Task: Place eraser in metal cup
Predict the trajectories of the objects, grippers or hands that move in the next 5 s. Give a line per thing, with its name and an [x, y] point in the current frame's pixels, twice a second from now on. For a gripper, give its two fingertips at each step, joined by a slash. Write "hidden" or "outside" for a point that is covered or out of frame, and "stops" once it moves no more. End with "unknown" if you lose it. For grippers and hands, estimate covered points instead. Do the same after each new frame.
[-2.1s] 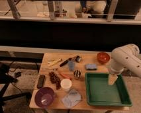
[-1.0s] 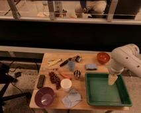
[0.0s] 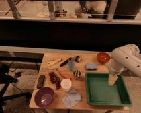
robot's right gripper: [110, 83]/[106, 67] [110, 82]/[106, 66] [109, 82]/[105, 66] [107, 79]/[103, 64] [103, 74]/[99, 60] [99, 71]/[95, 58] [98, 69]/[93, 56] [98, 69]/[93, 56] [94, 68]/[89, 56] [93, 68]/[88, 56] [93, 67]/[88, 55]

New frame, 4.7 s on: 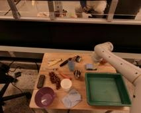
robot's right gripper: [93, 68]/[89, 56] [92, 67]/[88, 55] [91, 68]/[87, 56] [91, 68]/[87, 57] [91, 69]/[87, 58] [92, 70]/[88, 59] [92, 70]/[88, 60] [92, 71]/[89, 61] [92, 72]/[89, 61] [93, 72]/[89, 62] [92, 71]/[89, 63]

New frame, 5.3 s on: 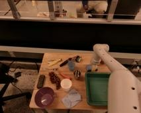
blue sponge: [92, 68] [92, 68] [92, 67] [93, 64] [94, 60] [90, 62] [86, 63] [83, 63] [82, 64] [82, 64] [77, 66]
robot's right gripper: [92, 71]/[89, 64] [91, 69]/[90, 65] [91, 68]/[90, 66] [92, 64]/[92, 62] [93, 60]/[93, 58] [89, 62]/[89, 60] [85, 63]/[84, 61] [83, 63]/[82, 62] [82, 64]/[81, 62] [82, 64]/[81, 62] [77, 65]/[76, 64]

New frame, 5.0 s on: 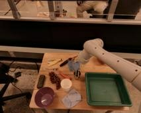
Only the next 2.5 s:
blue sponge: [77, 66] [74, 68] [76, 69] [75, 71] stops
robot's right gripper: [77, 65]/[76, 64] [75, 68]/[73, 66] [76, 69]/[74, 68] [75, 71]/[74, 69] [76, 71]/[74, 70] [76, 72]/[75, 71]

